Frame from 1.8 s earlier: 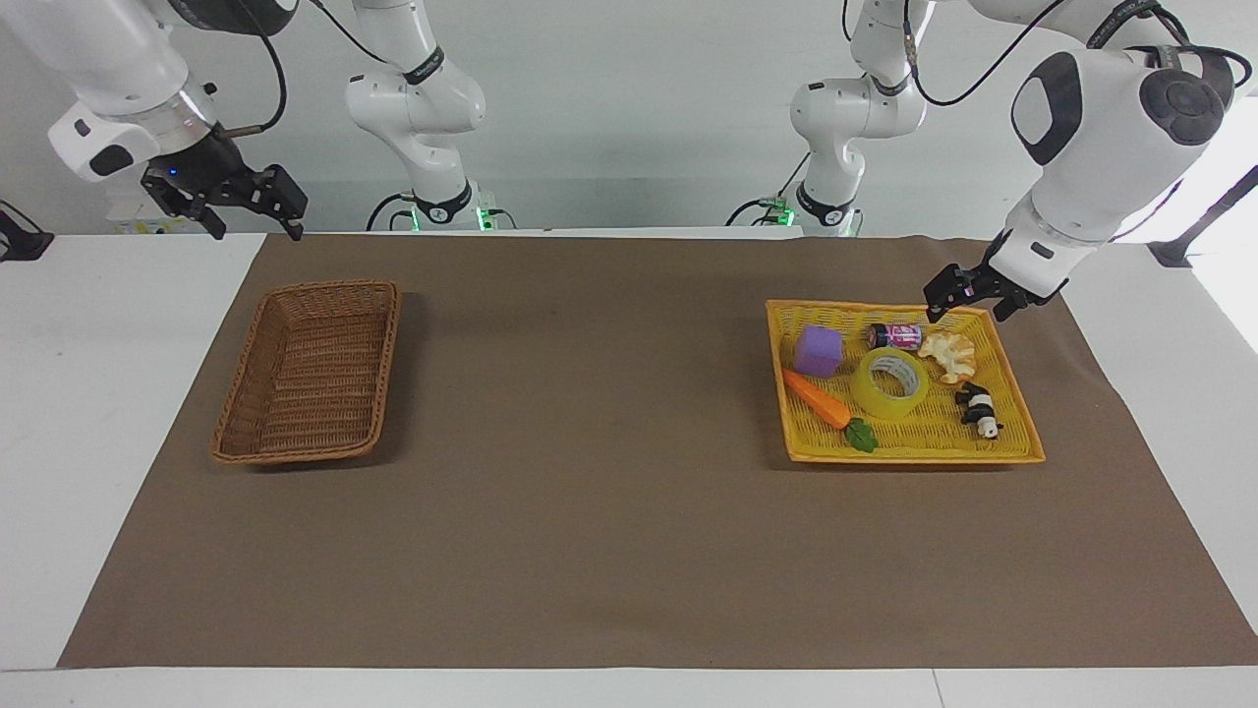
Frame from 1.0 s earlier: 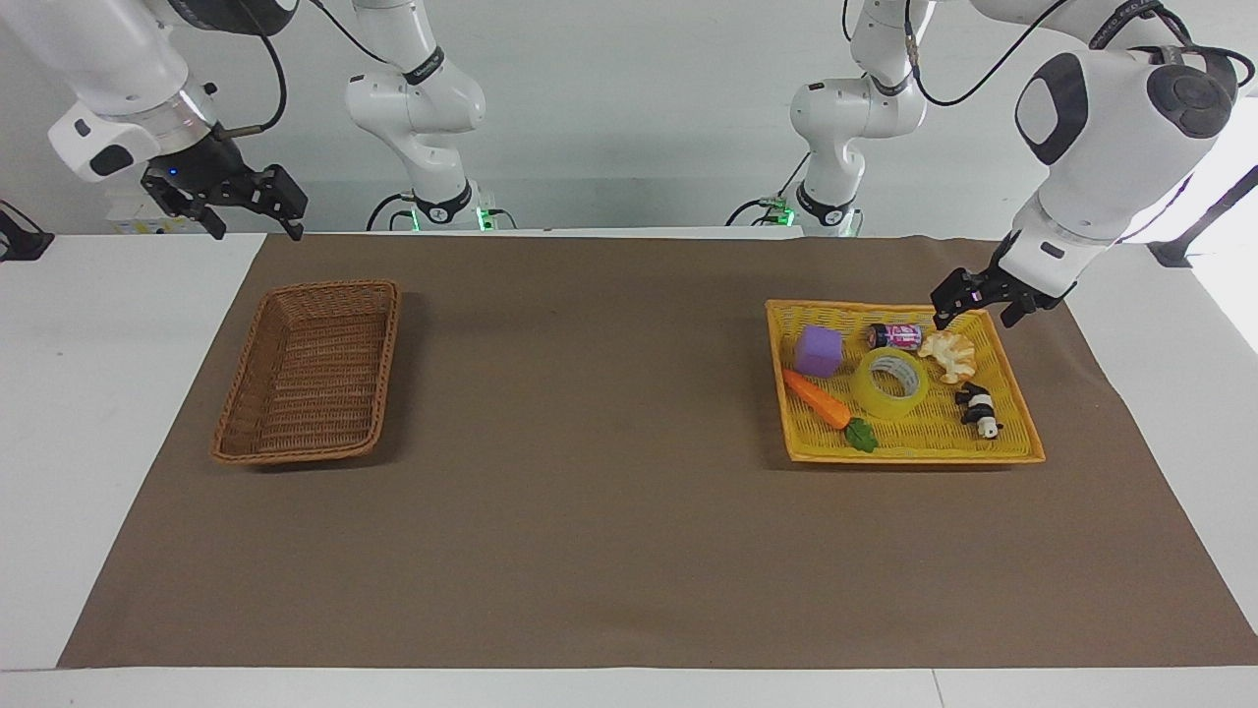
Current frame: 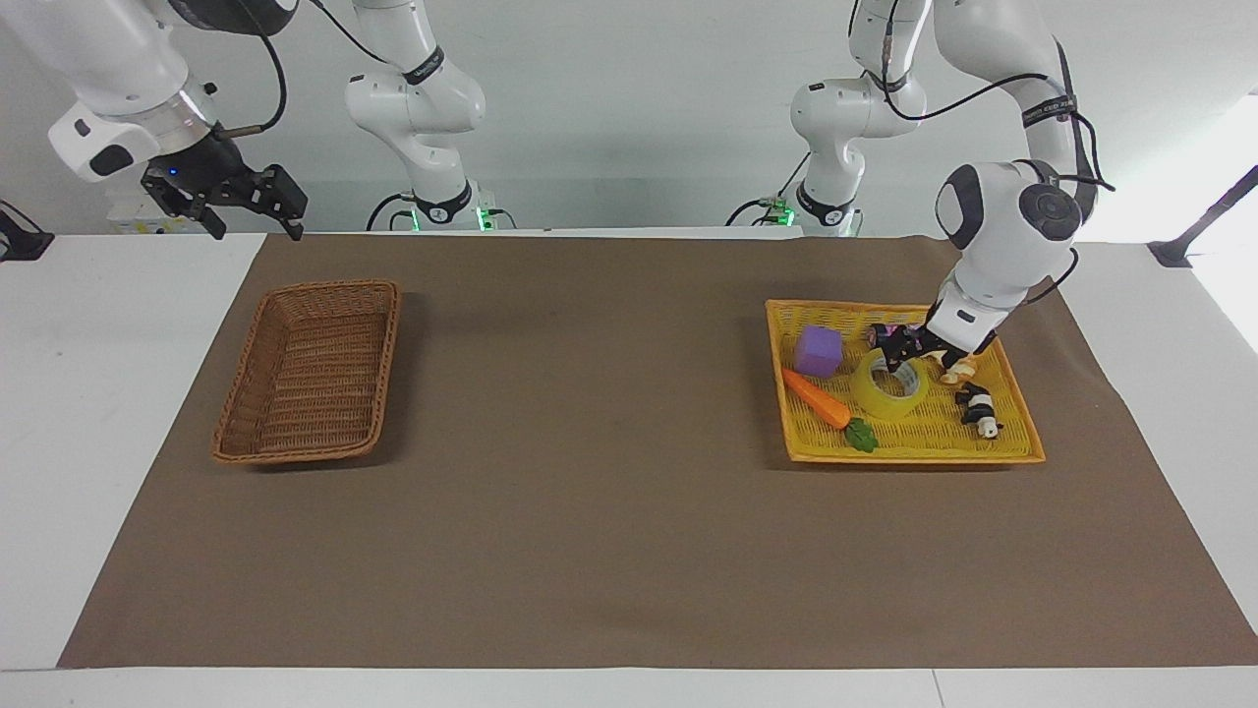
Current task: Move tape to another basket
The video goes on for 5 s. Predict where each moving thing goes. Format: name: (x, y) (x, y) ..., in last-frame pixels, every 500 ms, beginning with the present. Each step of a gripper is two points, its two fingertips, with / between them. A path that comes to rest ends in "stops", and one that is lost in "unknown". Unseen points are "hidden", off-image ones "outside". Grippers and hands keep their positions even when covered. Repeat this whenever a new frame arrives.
yellow tape roll: (890, 384) (890, 384) (890, 384) (890, 384) (886, 383) (860, 378) (812, 371) (695, 352) (665, 342) (649, 339) (646, 338)
robot's left gripper: (895, 371)/(946, 366) (907, 382)/(956, 376) (897, 388)/(943, 382) (890, 393)/(931, 388) (905, 394)/(916, 392) (936, 385)/(949, 385) (831, 386)/(845, 386) (709, 365)/(722, 366) (680, 357)/(694, 359) (665, 357)/(678, 359) (664, 357)/(677, 359)
robot's right gripper: (223, 233)/(295, 235) (223, 233)/(295, 235) (223, 233)/(295, 235) (223, 233)/(295, 235) (223, 233)/(295, 235) (223, 233)/(295, 235) (223, 233)/(295, 235) (223, 233)/(295, 235) (225, 233)/(297, 235) (310, 250)/(372, 234) (405, 274)/(447, 239)

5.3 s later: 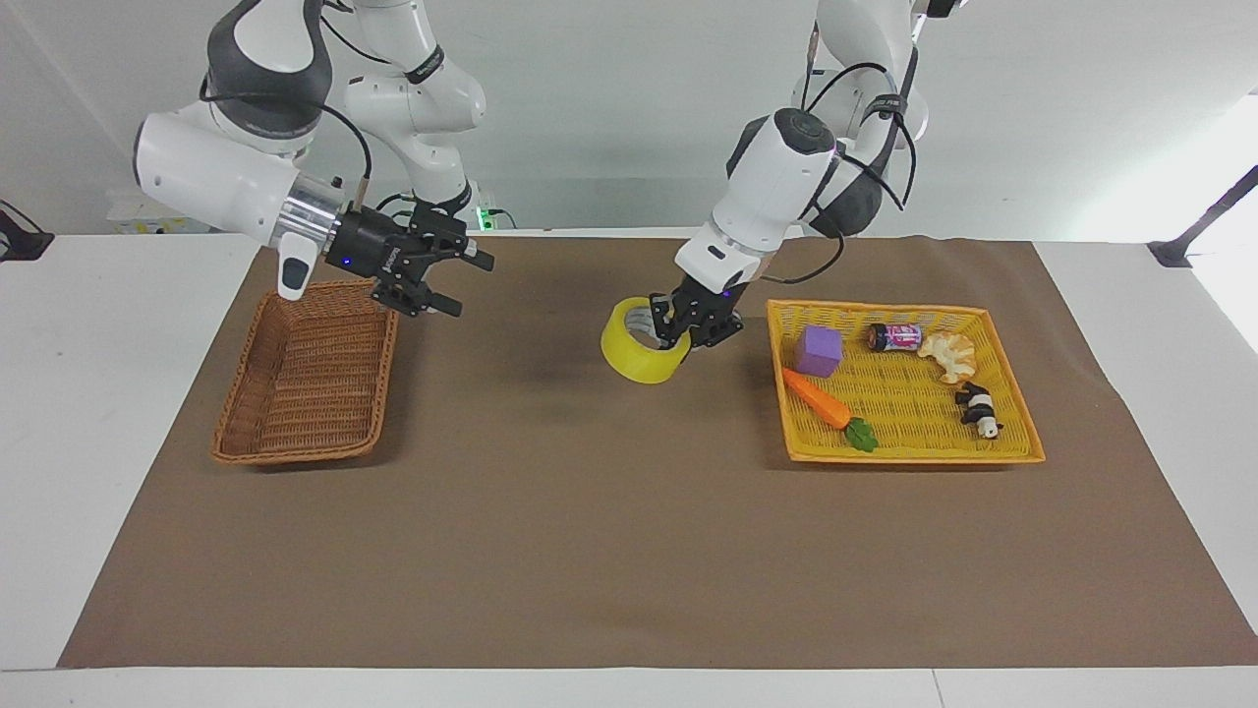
robot's right gripper: (460, 308)/(491, 266) (525, 334)/(541, 294) (561, 339)/(579, 306) (581, 340)/(602, 306) (586, 345)/(607, 306) (602, 346)/(625, 307) (601, 348)/(623, 311) (619, 345)/(643, 309) (615, 348)/(638, 313) stops

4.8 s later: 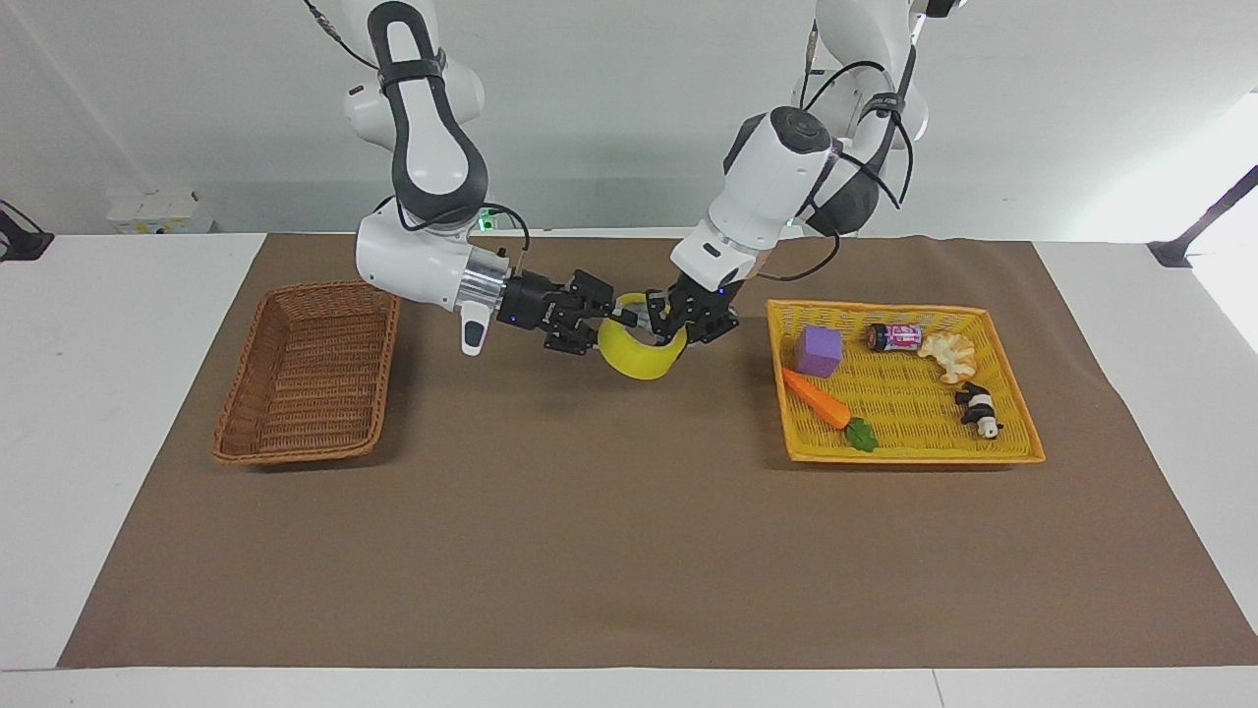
yellow tape roll: (641, 336) (638, 336) (612, 337) (509, 341) (401, 333) (332, 332) (325, 335) (327, 335) (349, 336) (344, 337) (340, 342)
robot's left gripper: (660, 353)/(673, 355) (655, 344)/(686, 349) (713, 312)/(773, 319) (884, 330)/(944, 323) (963, 334)/(1024, 329) (948, 313)/(1010, 308) stops
robot's right gripper: (623, 342)/(636, 322) (620, 344)/(633, 324) (599, 343)/(609, 323) (490, 349)/(498, 329) (371, 328)/(376, 310) (316, 342)/(320, 324) (311, 343)/(315, 325) (307, 343)/(313, 321) (280, 349)/(294, 314) (248, 328)/(282, 290) (231, 303)/(286, 275)

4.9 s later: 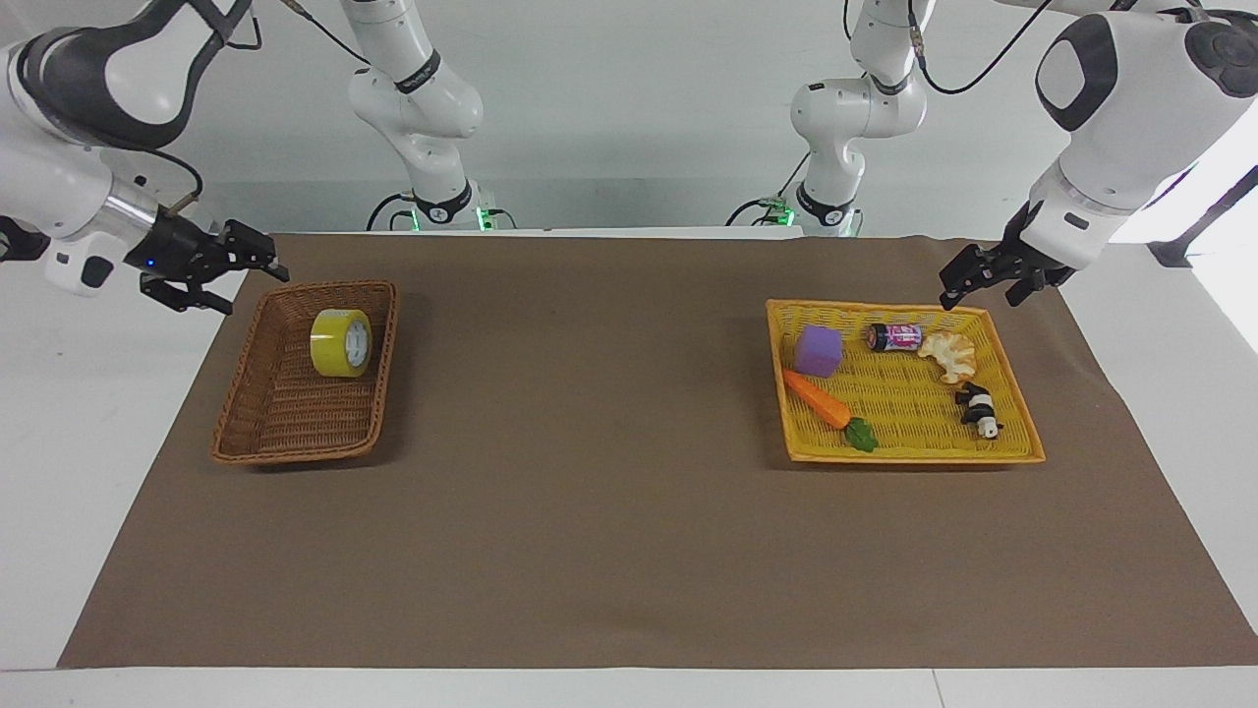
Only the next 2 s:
robot's right gripper: (232, 307)/(284, 277) (215, 276)/(285, 260) (220, 263)/(289, 262) (204, 266)/(276, 268) (208, 251)/(281, 253)

